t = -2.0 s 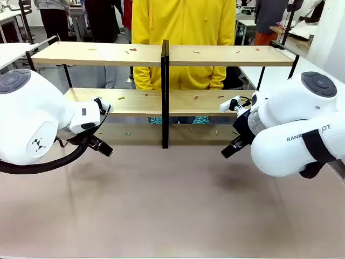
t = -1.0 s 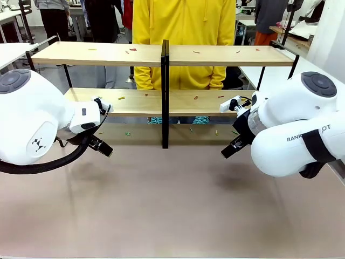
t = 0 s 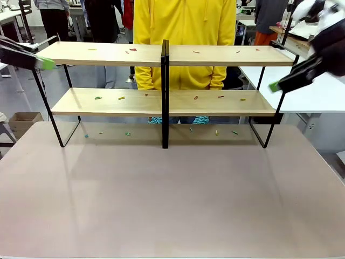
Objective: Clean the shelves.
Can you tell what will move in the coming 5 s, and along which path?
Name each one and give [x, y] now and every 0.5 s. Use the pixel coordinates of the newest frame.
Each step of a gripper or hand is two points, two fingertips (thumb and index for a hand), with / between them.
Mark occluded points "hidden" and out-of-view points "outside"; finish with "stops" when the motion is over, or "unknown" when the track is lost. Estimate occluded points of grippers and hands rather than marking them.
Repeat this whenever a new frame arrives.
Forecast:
turquoise microfiber duster: [157, 114] [172, 90] [186, 66] [201, 42] [187, 13] hidden hidden hidden [141, 11] [143, 12] [145, 15]
hand on the left: [154, 111]/[150, 119] [164, 86]/[162, 94] [175, 62]/[175, 69] [186, 38]/[188, 44] [183, 11]/[188, 15] outside outside outside [146, 19]/[161, 26] [147, 20]/[162, 26] [148, 21]/[163, 25]
robot's left gripper: [53, 67]/[35, 53] [16, 63]/outside [45, 63]/[21, 52] [56, 47]/[24, 43] [66, 55]/[33, 51] [67, 58]/[34, 54] [68, 61]/[36, 57] [68, 61]/[36, 57] [68, 61]/[36, 57] [99, 44]/[82, 51] [81, 17]/[82, 40]
robot's right gripper: [294, 71]/[271, 87] [300, 51]/[274, 68] [295, 51]/[267, 68] [292, 55]/[266, 72] [296, 53]/[267, 64] [298, 52]/[263, 60] [293, 55]/[258, 60] stops

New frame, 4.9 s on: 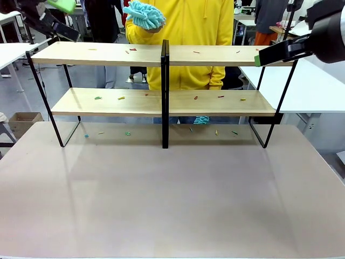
turquoise microfiber duster: [144, 14] [146, 17] [139, 9] [138, 10] [137, 10] [136, 11] [135, 11] [135, 9] [115, 3] hidden hidden
turquoise microfiber duster: [202, 114] [202, 114] [202, 114] [203, 114] [203, 114] [203, 114] [204, 114] [206, 114] [210, 115] [215, 116] hidden
hand on the left: [148, 21]/[163, 25] [149, 21]/[163, 26] [148, 15]/[162, 18] [147, 15]/[162, 18] [147, 16]/[161, 19] [147, 16]/[161, 19] [147, 16]/[161, 19] [149, 14]/[160, 12] outside [159, 121]/[154, 123] [157, 121]/[152, 125]
robot's left gripper: [77, 14]/[81, 38] [92, 14]/[87, 42] outside/[100, 32] outside/[107, 31] outside/[123, 26] outside/[128, 21] [133, 1]/[130, 15] [132, 7]/[131, 12] outside/[108, 1] outside outside

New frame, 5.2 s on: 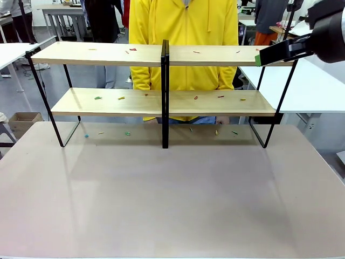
turquoise microfiber duster: hidden hidden hidden [179, 86] [160, 19] [142, 28] [120, 26] [86, 26] [72, 24] [76, 19] [121, 34]
thin yellow scrap: [93, 50] [93, 50] [93, 50] [93, 50] [93, 50] [93, 50] [93, 50] [76, 53] [60, 86] [52, 137] [50, 157]
thin pink scrap: [127, 52] [127, 52] [127, 52] [127, 52] [127, 52] [127, 52] [113, 51] [81, 52] [70, 84] [79, 134] [82, 154]
wide red scrap: [133, 50] [133, 50] [133, 50] [133, 50] [133, 50] [133, 50] [114, 48] [81, 51] [60, 96] [55, 168] [53, 197]
hand on the left: [156, 121]/[151, 126] outside outside [164, 75]/[160, 80] [148, 27]/[147, 36] [138, 10]/[130, 21] [117, 6]/[108, 12] [83, 3]/[73, 7] [63, 4]/[54, 9] [56, 5]/[51, 13] [99, 38]/[92, 44]
hand on the right: [217, 122]/[222, 125] outside outside [225, 119]/[226, 123] outside outside [210, 116]/[211, 119] [210, 116]/[211, 119] [208, 116]/[210, 119] [207, 116]/[209, 119] [204, 118]/[205, 120]
robot's left gripper: outside outside outside outside [85, 9]/[83, 16] outside outside outside outside outside outside

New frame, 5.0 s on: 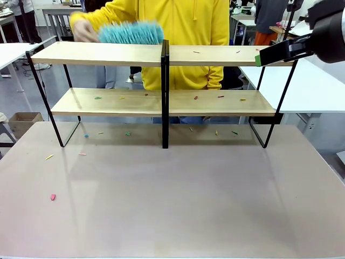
turquoise microfiber duster: hidden hidden hidden [180, 1] [186, 8] [184, 23] [187, 35] [190, 45] [206, 46] [223, 46] [222, 49]
turquoise microfiber duster: [121, 34] [147, 112] [146, 120] hidden [157, 102] [176, 68] [189, 78] [214, 82] [231, 84] [247, 85] [257, 86]
small pink scrap: [258, 50] [258, 50] [258, 50] [258, 50] [258, 50] [258, 50] [258, 50] [258, 50] [258, 50] [258, 50] [255, 73]
small red scrap: [196, 98] [196, 98] [196, 98] [196, 98] [196, 98] [196, 98] [196, 98] hidden [247, 103] hidden hidden
dark red scrap: [220, 97] [220, 97] [220, 97] [220, 97] [220, 97] [220, 97] [222, 97] [232, 99] [248, 100] hidden hidden
hand on the left: [99, 38]/[92, 44] [132, 101]/[125, 106] [141, 119]/[136, 123] [143, 109]/[138, 113] [147, 79]/[142, 84] [165, 47]/[159, 53] [186, 57]/[181, 63] [204, 64]/[199, 70] [219, 67]/[214, 74] [230, 70]/[226, 77] [237, 72]/[233, 79]
robot's left gripper: outside outside outside outside [187, 5]/[183, 9] [190, 28]/[185, 31] [187, 44]/[183, 46] [192, 54]/[188, 55] [211, 53]/[207, 54] [227, 57]/[223, 58] [223, 58]/[219, 60]

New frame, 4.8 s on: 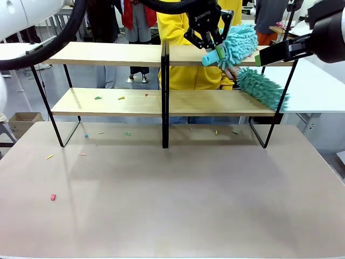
turquoise microfiber duster: [233, 46] [207, 54] [183, 55] [157, 32] [100, 5] hidden [22, 3] [13, 2] hidden hidden hidden
turquoise microfiber duster: [257, 86] hidden hidden [175, 112] hidden hidden hidden [166, 112] [174, 96] [177, 112] [206, 115]
small pink scrap: [258, 50] [250, 108] [244, 154] stops
hand on the left: [237, 72]/[233, 79] outside outside [153, 107]/[148, 112] [153, 119]/[148, 123] [153, 121]/[148, 125] [158, 120]/[152, 123] [161, 107]/[157, 113] [165, 75]/[160, 80] [181, 86]/[175, 90] [202, 89]/[197, 92]
hand on the right: outside outside [216, 116]/[218, 119] [211, 117]/[212, 120] [210, 120]/[213, 123] [213, 121]/[216, 125] [214, 119]/[217, 123] [216, 117]/[218, 119] [217, 117]/[219, 120] [225, 117]/[227, 119] outside
robot's left gripper: [224, 58]/[220, 60] [203, 61]/[200, 62] [147, 51]/[146, 54] [129, 22]/[128, 26] [66, 1]/[63, 4] outside outside outside outside outside outside

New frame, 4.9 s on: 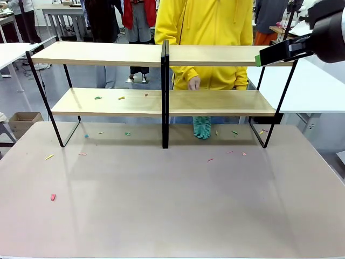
turquoise microfiber duster: hidden [8, 23] [39, 87] [63, 123] [78, 116] [100, 111] [122, 106] [117, 104] [77, 106] [55, 102] [63, 100]
turquoise microfiber duster: [201, 114] [227, 116] [241, 116] [240, 111] hidden hidden hidden hidden [151, 112] [148, 88] [147, 101]
small red scrap: [257, 138] [257, 138] hidden [264, 141] stops
small yellow scrap: [261, 132] [261, 132] [266, 130] [268, 129] stops
green scrap: [98, 98] [98, 98] [98, 98] hidden hidden hidden hidden hidden hidden [48, 138] [48, 138]
yellow scrap: [121, 98] [121, 98] hidden hidden hidden hidden hidden hidden hidden [43, 141] [43, 141]
small red scrap: [147, 94] [147, 94] [147, 94] [147, 94] hidden hidden hidden hidden hidden [52, 138] [52, 138]
small yellow scrap: [216, 133] hidden hidden [263, 132] stops
thin green scrap: [234, 133] hidden hidden [262, 130] stops
hand on the left: [198, 89]/[193, 92] [217, 89]/[212, 92] [229, 87]/[225, 92] [225, 85]/[222, 89] [207, 91]/[203, 95] [184, 103]/[180, 107] [161, 114]/[157, 118] [151, 120]/[146, 123] [144, 94]/[139, 99] [142, 73]/[136, 77] [145, 79]/[139, 82]
robot's left gripper: outside outside outside [5, 141]/[5, 140] [57, 131]/[55, 131] [97, 122]/[94, 123] [122, 118]/[119, 118] [111, 119]/[108, 120] [75, 123]/[71, 124] [48, 117]/[44, 118] [57, 112]/[53, 113]

